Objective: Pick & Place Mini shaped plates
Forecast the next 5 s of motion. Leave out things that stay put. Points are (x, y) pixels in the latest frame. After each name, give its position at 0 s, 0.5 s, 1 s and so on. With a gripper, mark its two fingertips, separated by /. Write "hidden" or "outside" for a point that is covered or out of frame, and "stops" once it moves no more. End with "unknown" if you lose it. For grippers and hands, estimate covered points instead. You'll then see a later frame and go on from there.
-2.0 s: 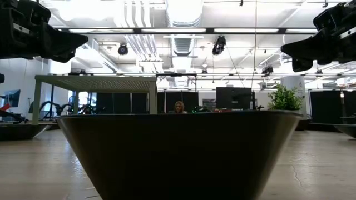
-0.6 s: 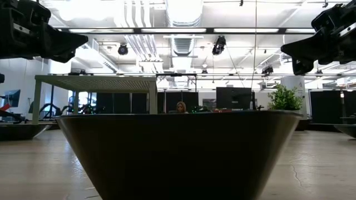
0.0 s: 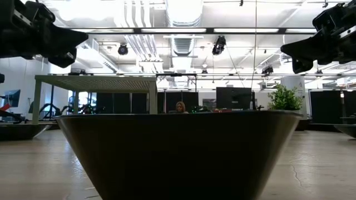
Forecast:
robot's left gripper: (86, 41)/(86, 41) (96, 41)/(96, 41) (113, 64)/(113, 64) (108, 75)/(108, 75) (95, 91)/(95, 91) (94, 94)/(94, 94) (91, 96)/(93, 93) (85, 109)/(89, 107) (86, 122)/(90, 119) (89, 124)/(93, 120) (90, 133)/(94, 130)

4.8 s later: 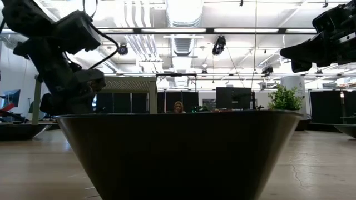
small black rectangular dish: hidden hidden hidden (129, 100) (135, 81) (133, 66) (122, 61) (108, 60) (88, 63) (77, 66) (75, 70)
robot's left gripper: (88, 135)/(92, 132) (91, 131)/(92, 131) (92, 130)/(92, 130) (114, 103)/(114, 103) (127, 72)/(127, 72) (129, 55)/(129, 55) (120, 49)/(120, 49) (98, 52)/(98, 52) (74, 52)/(74, 52) (66, 59)/(66, 59) (65, 66)/(65, 66)

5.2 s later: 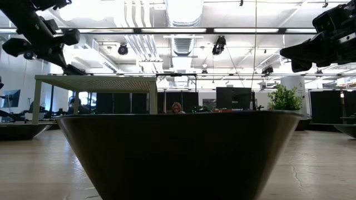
robot's left gripper: (66, 69)/(66, 69) (66, 70)/(66, 70) (66, 71)/(66, 71) (64, 73)/(67, 72) (63, 72)/(68, 72) (72, 60)/(75, 60) (85, 54)/(85, 54) (90, 42)/(90, 42) (65, 50)/(65, 50) (33, 74)/(33, 74) (23, 81)/(25, 81)

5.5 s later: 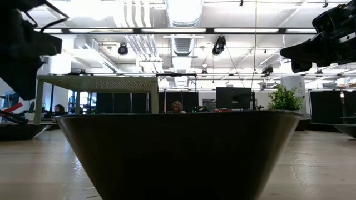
shallow black curved dish: (16, 132) (16, 132) (16, 132) (16, 129) (25, 126) (54, 105) (84, 67) (96, 69) (108, 72) (112, 74) (111, 77)
robot's left gripper: (25, 96)/(29, 97) (23, 113)/(27, 115) (20, 124)/(23, 126) (11, 129)/(15, 131) (16, 126)/(16, 126) (49, 94)/(49, 94) (84, 53)/(84, 53) (98, 53)/(98, 53) (100, 65)/(100, 65) (102, 71)/(102, 71) (102, 74)/(102, 74)

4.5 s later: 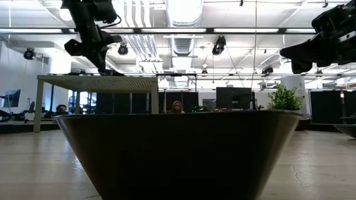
robot's left gripper: (102, 71)/(102, 71) (102, 74)/(102, 74) (101, 74)/(101, 74) (96, 74)/(100, 74) (104, 55)/(106, 55) (111, 12)/(111, 12) outside (118, 19)/(118, 19) (124, 26)/(124, 26) stops
robot's right gripper: (281, 53)/(281, 53) (281, 53)/(281, 53) (281, 53)/(281, 53) (281, 53)/(281, 53) (281, 51)/(281, 51) (279, 41)/(279, 41) (272, 31)/(272, 31) (261, 58)/(261, 58) (252, 68)/(252, 68) (234, 68)/(232, 71) (203, 89)/(202, 90)

